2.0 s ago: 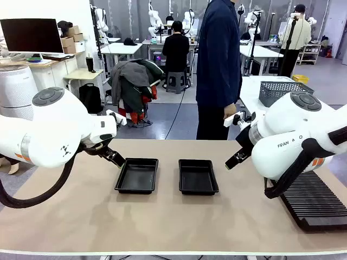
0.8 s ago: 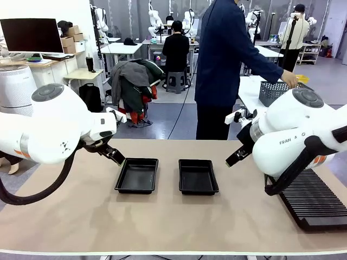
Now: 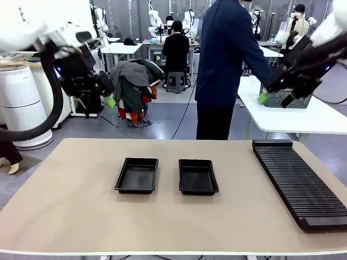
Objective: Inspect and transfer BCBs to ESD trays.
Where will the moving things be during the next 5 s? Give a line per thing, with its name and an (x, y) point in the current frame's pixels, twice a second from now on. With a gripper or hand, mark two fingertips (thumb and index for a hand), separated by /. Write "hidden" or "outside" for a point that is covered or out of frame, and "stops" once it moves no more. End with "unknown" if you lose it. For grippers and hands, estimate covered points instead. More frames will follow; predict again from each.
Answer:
green circuit board: hidden hidden hidden (276, 56) (277, 57) (279, 59) (279, 59) (280, 59) (273, 65) (275, 60) (275, 61)
hand on the left: (292, 90)/(294, 94) (297, 86)/(296, 91) (288, 69)/(289, 72) (280, 54)/(283, 56) (275, 56)/(278, 58) (260, 67)/(261, 71) (262, 66)/(263, 70) (265, 65)/(266, 68) (268, 63)/(269, 66) (274, 59)/(277, 62) (275, 60)/(278, 63)
hand on the right: outside outside outside (273, 54)/(278, 49) (273, 55)/(281, 48) (272, 60)/(286, 49) (272, 60)/(286, 51) (272, 61)/(286, 52) (269, 62)/(275, 62) (268, 57)/(274, 56) (268, 58)/(273, 57)
robot's left gripper: (113, 108)/(90, 107) (103, 76)/(79, 85) (94, 60)/(70, 72) (95, 56)/(71, 70) (93, 53)/(69, 69) (93, 53)/(69, 69) (92, 53)/(68, 69) (86, 42)/(61, 60) (82, 38)/(57, 55) (78, 35)/(50, 51) (78, 34)/(50, 49)
robot's right gripper: (281, 107)/(260, 103) (314, 86)/(294, 71) (333, 83)/(314, 62) (337, 79)/(320, 57) (334, 76)/(318, 53) (333, 78)/(317, 55) (333, 77)/(317, 54) (338, 69)/(322, 46) outside/(334, 40) outside/(340, 37) outside/(342, 34)

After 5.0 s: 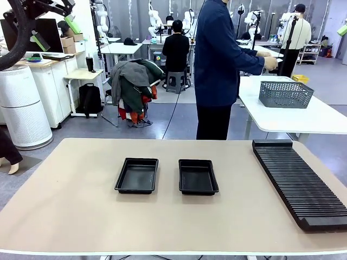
green circuit board: (275, 61) (276, 61) (277, 62) (278, 62) (282, 57) (280, 56) (279, 55) (276, 56) (269, 58) (249, 73) (245, 86)
hand on the left: (275, 60)/(278, 63) (276, 60)/(278, 63) (278, 58)/(280, 63) (278, 61)/(281, 66) (279, 54)/(283, 63) (279, 56)/(281, 62) (279, 57)/(278, 61) (275, 56)/(276, 61) (269, 55)/(272, 62) (248, 69)/(248, 76) (227, 88)/(226, 96)
hand on the right: (268, 58)/(273, 57) (268, 58)/(273, 57) outside outside outside outside (242, 76)/(246, 75) outside outside (241, 73)/(245, 75) (248, 80)/(252, 82)

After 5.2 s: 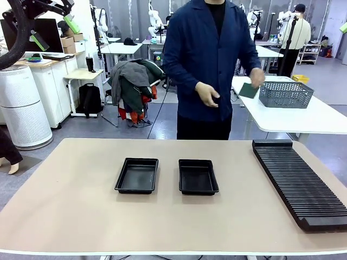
green circuit board: (249, 90) (286, 119) (288, 161) stops
hand on the left: (219, 96)/(217, 106) (201, 105)/(204, 111) (195, 107)/(199, 110) (192, 109)/(195, 112) (179, 124)/(181, 128) (188, 128)/(187, 132) (202, 124)/(200, 128) (225, 107)/(223, 111) (251, 91)/(250, 95) (290, 81)/(288, 85) (286, 90)/(288, 95)
hand on the right: (253, 85)/(257, 87) (289, 112)/(294, 115) (291, 154)/(297, 157) (293, 146)/(302, 152) (251, 115)/(253, 120) (236, 112)/(237, 117) (232, 104)/(231, 109) outside outside outside outside
robot's right gripper: outside/(346, 30) outside/(346, 30) outside/(346, 30) outside/(346, 30) outside/(346, 30) outside/(346, 30) outside (346, 84)/(336, 85) (323, 113)/(322, 123) (311, 129)/(316, 144) (301, 136)/(308, 152)

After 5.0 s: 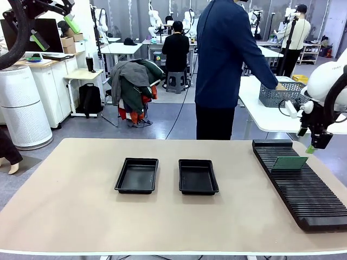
green circuit board: hidden hidden hidden (285, 63) (280, 60) (279, 59) (282, 60) (283, 61) (281, 65) stops
hand on the left: (286, 90)/(288, 95) (284, 89)/(287, 94) (287, 84)/(289, 89) (293, 56)/(293, 62) (285, 55)/(287, 59) (273, 57)/(275, 60) (262, 63)/(263, 67) (262, 65)/(262, 69) (270, 65)/(271, 68) (276, 64)/(277, 67) (280, 62)/(282, 66)
hand on the right: outside outside outside (242, 74)/(245, 70) (262, 62)/(267, 57) (274, 57)/(283, 49) (274, 62)/(288, 51) (274, 62)/(288, 52) (274, 63)/(286, 57) (272, 62)/(281, 58) (271, 60)/(276, 58)
robot's right gripper: (301, 136)/(308, 152) (295, 144)/(303, 160) (291, 150)/(301, 165) (289, 151)/(298, 166) (289, 151)/(298, 166) (288, 151)/(296, 166) (289, 156)/(296, 168) (290, 158)/(295, 167) (290, 160)/(293, 165) (291, 162)/(291, 163) (291, 162)/(291, 163)

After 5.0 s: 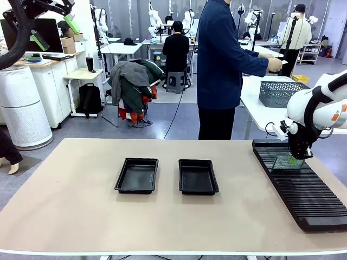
green circuit board: (288, 162) (294, 155) (317, 132) (330, 113) (337, 101) (337, 101) (333, 103) (298, 111) (246, 123) (206, 139) (168, 149)
green circuit board: (280, 63) (278, 63) (278, 63) (277, 65) (280, 61) (285, 54) (285, 54) hidden hidden hidden hidden
hand on the left: (280, 62)/(282, 66) (279, 62)/(281, 66) (279, 62)/(280, 66) (278, 64)/(280, 68) (278, 59)/(282, 66) (282, 54)/(286, 60) (284, 56)/(286, 59) (281, 57)/(284, 60) (277, 58)/(279, 61) outside outside
hand on the right: (271, 60)/(276, 58) (270, 61)/(275, 59) (269, 61)/(275, 59) outside outside outside outside outside outside (255, 59)/(262, 56) outside
robot's right gripper: (291, 162)/(291, 163) (294, 157)/(295, 157) (317, 133)/(317, 134) (342, 108)/(343, 109) (346, 101)/(346, 101) (346, 101)/(346, 101) (345, 101)/(345, 101) (308, 111)/(308, 111) (251, 123)/(251, 123) (209, 140)/(208, 140) (168, 149)/(168, 148)

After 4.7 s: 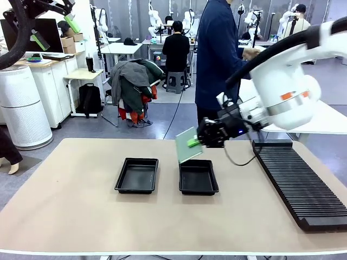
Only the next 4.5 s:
green circuit board: (189, 145) (154, 152) (142, 159) (136, 165) (134, 170) (133, 172) (133, 173) stops
hand on the left: outside outside outside outside (249, 71)/(251, 74) (250, 70)/(253, 73) (252, 69)/(255, 72) (254, 68)/(258, 70) outside outside
robot's right gripper: (192, 145)/(192, 144) (156, 152)/(155, 152) (140, 157)/(140, 157) (137, 165)/(136, 164) (135, 170)/(134, 170) (135, 171)/(134, 171) (135, 172)/(134, 171) (135, 171)/(134, 171) (136, 174)/(133, 171) (138, 174)/(131, 169)

